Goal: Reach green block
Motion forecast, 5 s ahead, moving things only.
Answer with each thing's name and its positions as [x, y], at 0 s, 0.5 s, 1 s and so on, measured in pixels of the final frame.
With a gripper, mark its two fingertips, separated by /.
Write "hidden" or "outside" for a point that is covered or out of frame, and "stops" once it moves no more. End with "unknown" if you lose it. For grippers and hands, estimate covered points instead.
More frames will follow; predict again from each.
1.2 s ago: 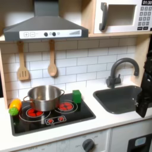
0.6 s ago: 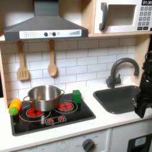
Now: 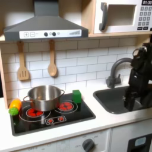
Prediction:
gripper: [129, 108]/[141, 104] [117, 102]/[129, 98] [105, 99]/[116, 96] [95, 96]/[106, 93] [88, 94]/[99, 92] [82, 93]/[93, 91] [77, 92]/[88, 90] [74, 92]/[84, 90] [72, 95]/[82, 92] [70, 97]/[81, 95] [69, 99]/[80, 97]

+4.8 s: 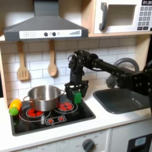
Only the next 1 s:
gripper: [70, 98]/[80, 96] [69, 100]/[80, 98] [72, 101]/[83, 99]

